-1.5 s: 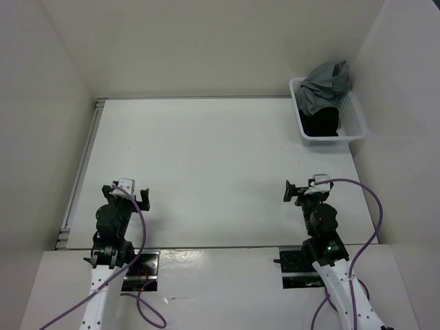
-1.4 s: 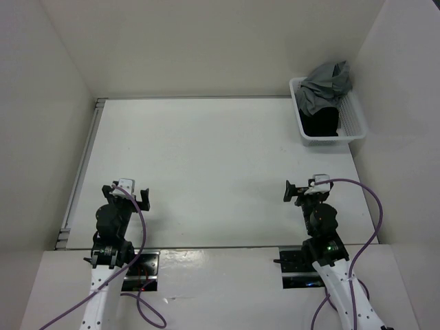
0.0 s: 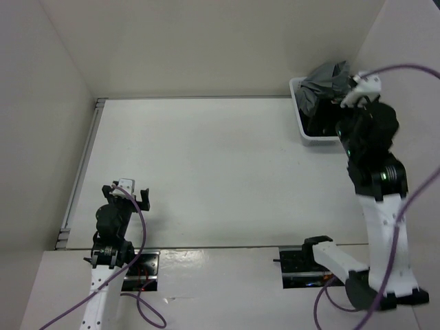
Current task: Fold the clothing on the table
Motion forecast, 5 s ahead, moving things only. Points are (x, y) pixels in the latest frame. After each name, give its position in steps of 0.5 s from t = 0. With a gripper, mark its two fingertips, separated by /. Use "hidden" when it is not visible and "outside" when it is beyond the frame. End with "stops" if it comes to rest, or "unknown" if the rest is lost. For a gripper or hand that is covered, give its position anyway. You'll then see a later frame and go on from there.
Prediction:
black cloth: (320, 122) (320, 122) (320, 122) (320, 122) (319, 121) (294, 137) (239, 171) (227, 178) stops
robot's left gripper: (124, 185)/(147, 188) (124, 185)/(147, 188) (124, 185)/(147, 188) (124, 185)/(147, 188) (124, 185)/(147, 188) (123, 185)/(147, 188) (123, 185)/(147, 188) (123, 185)/(147, 188) (123, 185)/(147, 188) (124, 185)/(147, 188) (78, 111)/(113, 115)
robot's right gripper: (311, 107)/(342, 106) (316, 118)/(341, 118) (311, 127)/(331, 127) (304, 133)/(323, 133) (314, 132)/(314, 132) (322, 81)/(322, 81) (282, 107)/(308, 96) (273, 157)/(294, 146) (275, 169)/(295, 156) (290, 165)/(312, 158) (291, 165)/(313, 158)

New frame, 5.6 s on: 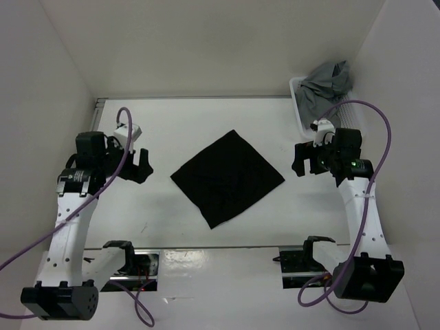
black cloth: (227, 178) (227, 178) (227, 178) (227, 178) (227, 178) (225, 178) (224, 176) (218, 162) (216, 157) stops
robot's left gripper: (133, 161)/(153, 170) (165, 165)/(175, 175) (169, 170)/(176, 177) (173, 174)/(175, 176) (173, 174)/(174, 176) (172, 175)/(173, 175) (172, 175)/(172, 175) (173, 180)/(173, 180) (176, 189)/(177, 190) (173, 178)/(183, 185) (155, 136)/(169, 141)
robot's right gripper: (293, 166)/(315, 160) (304, 165)/(327, 162) (293, 166)/(315, 162) (271, 174)/(290, 165) (260, 182)/(279, 170) (260, 189)/(277, 178) (260, 184)/(278, 174) (259, 153)/(277, 144) (251, 137)/(268, 127) (245, 141)/(262, 130) (272, 142)/(294, 130)

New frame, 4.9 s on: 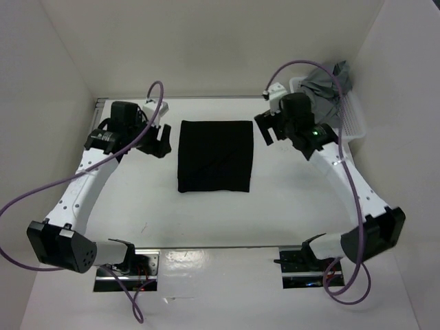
black cloth: (215, 156) (215, 156) (215, 156) (215, 156) (215, 158) (216, 163) (216, 168) (216, 175) (216, 186) (217, 190) (217, 190)
robot's left gripper: (155, 142)/(171, 150) (123, 145)/(146, 149) (94, 166)/(120, 164) (93, 168)/(119, 165) (94, 169)/(119, 165) (92, 169)/(118, 166) (92, 169)/(118, 166) (92, 169)/(117, 166) (95, 169)/(120, 166) (143, 160)/(160, 162) (166, 152)/(180, 154)
robot's right gripper: (266, 133)/(288, 120) (246, 153)/(265, 142) (207, 153)/(225, 143) (219, 129)/(239, 126) (209, 136)/(228, 133) (209, 139)/(228, 136) (211, 145)/(230, 142) (210, 159)/(230, 156) (208, 169)/(228, 163) (271, 116)/(294, 113) (266, 151)/(286, 144)

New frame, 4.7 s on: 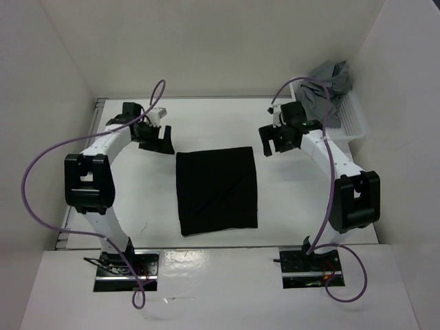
robot's left gripper: (158, 150)/(174, 153) (170, 154)/(180, 156) (176, 156)/(183, 157) (176, 155)/(181, 156) (175, 154)/(179, 155) (177, 154)/(180, 154) stops
robot's right gripper: (265, 153)/(285, 147) (267, 152)/(287, 146) (268, 151)/(288, 145) (267, 152)/(286, 146) (265, 154)/(284, 149) (265, 155)/(283, 149) (264, 156)/(281, 151) (252, 150)/(264, 148) (251, 149)/(258, 148) (250, 148)/(255, 148) (249, 147)/(252, 147)

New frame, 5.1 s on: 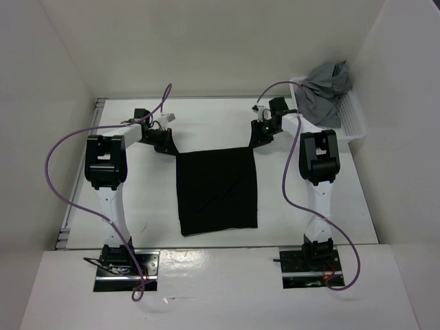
black cloth: (217, 190) (217, 190) (220, 181) (216, 166) (215, 161) (215, 163) (213, 175) (213, 180) (215, 183) (218, 185) (219, 186)
robot's left gripper: (179, 155)/(179, 155) (179, 155)/(179, 155) (182, 147)/(182, 147) (180, 124)/(180, 124) (178, 125)/(178, 125) (172, 134)/(172, 134) (170, 157)/(170, 157) (170, 167)/(170, 167) (172, 175)/(172, 175) (167, 178)/(170, 182) (162, 178)/(165, 183)
robot's right gripper: (249, 147)/(252, 147) (250, 148)/(250, 148) (252, 138)/(252, 138) (255, 130)/(255, 130) (255, 119)/(255, 119) (259, 131)/(259, 131) (258, 150)/(258, 150) (254, 165)/(254, 165) (257, 170)/(257, 170) (255, 182)/(256, 181) (256, 202)/(260, 194)

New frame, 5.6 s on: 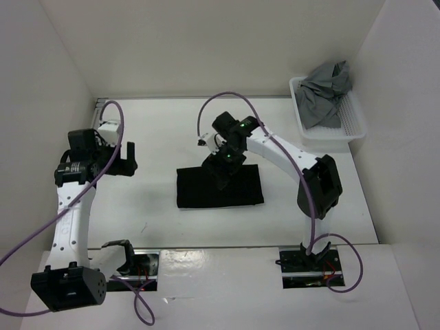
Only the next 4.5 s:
black cloth: (219, 186) (219, 186) (217, 184) (211, 175) (207, 166) stops
robot's left gripper: (113, 161)/(137, 165) (96, 169)/(121, 167) (94, 169)/(120, 166) (95, 169)/(121, 166) (102, 167)/(127, 166) (145, 162)/(158, 160) (163, 160)/(172, 158) (169, 162)/(169, 162) stops
robot's right gripper: (220, 188)/(232, 173) (220, 195)/(236, 182) (215, 192)/(233, 182) (208, 178)/(226, 168) (202, 169)/(220, 160) (216, 144)/(235, 131) (249, 149)/(268, 139) (247, 150)/(266, 140) (249, 156)/(265, 152) (245, 167)/(251, 167)

